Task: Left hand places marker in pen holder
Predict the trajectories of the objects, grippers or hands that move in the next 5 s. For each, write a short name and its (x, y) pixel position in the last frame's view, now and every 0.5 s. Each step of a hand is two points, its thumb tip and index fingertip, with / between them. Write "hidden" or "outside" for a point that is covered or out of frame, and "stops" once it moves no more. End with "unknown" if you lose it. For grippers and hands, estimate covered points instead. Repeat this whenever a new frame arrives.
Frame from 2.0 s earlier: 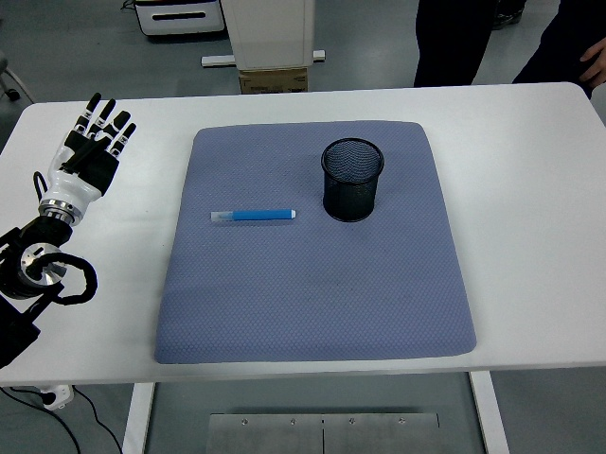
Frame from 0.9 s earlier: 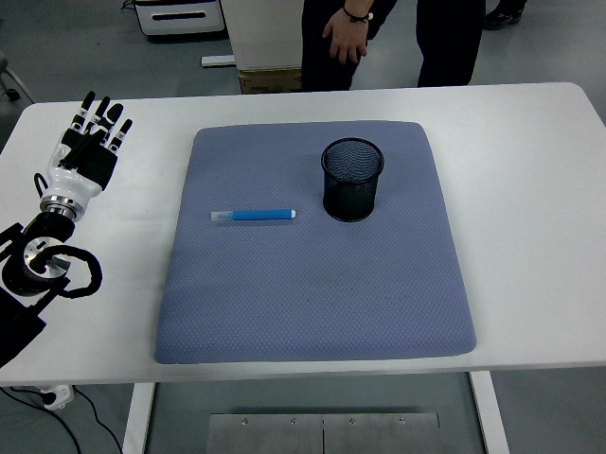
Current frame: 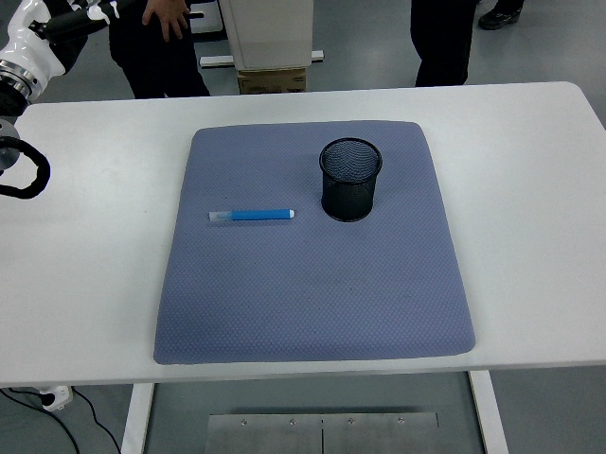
left robot hand: (135, 1)/(90, 0) (192, 60)/(204, 14) (221, 153)/(233, 79) (231, 212)/(246, 130) (230, 236)/(249, 156) (236, 236)/(253, 158) (240, 235)/(256, 157) (244, 236)/(260, 168) (248, 231)/(264, 183) (251, 226)/(265, 200) (252, 228)/(265, 209)
bystander's hand with bracelet: (145, 24)/(167, 41) outside outside outside outside (45, 36)/(72, 45) (59, 42)/(79, 48) (62, 41)/(81, 47) (65, 42)/(83, 47) stops

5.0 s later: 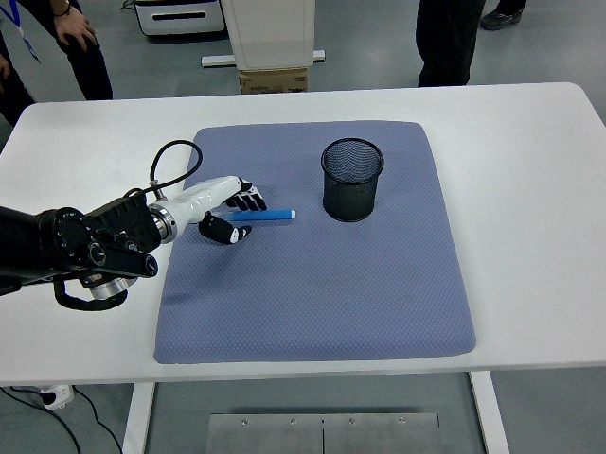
blue marker: (253, 216) (252, 220) (252, 219) (253, 215) (255, 204) (256, 189) (259, 175) (264, 150) (279, 130) (304, 117) (324, 115)
left robot hand: (252, 228)/(265, 209) (251, 224)/(262, 215) (251, 223)/(262, 215) (251, 218)/(263, 211) (254, 206)/(264, 201) (256, 191)/(263, 188) (258, 175)/(264, 173) (263, 150)/(269, 148) (278, 130)/(285, 128) (302, 116)/(310, 115) (321, 113)/(329, 112)

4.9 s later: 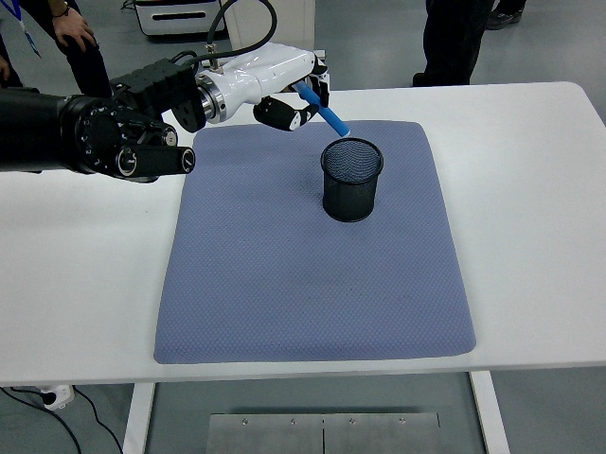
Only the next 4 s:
blue marker: (320, 108) (337, 140) (346, 165) (347, 173) stops
left robot hand: (317, 107)/(326, 106) (333, 137)/(342, 136) (337, 160)/(372, 106) (329, 123)/(346, 32) (270, 65)/(239, 0) (193, 53)/(142, 2) (156, 79)/(106, 42) (133, 98)/(83, 72) (129, 104)/(80, 80)
bystander's hand with bracelet: (66, 45)/(84, 51) (66, 45)/(84, 51) (67, 45)/(85, 51) (64, 44)/(83, 51) (49, 20)/(73, 35) outside outside outside outside

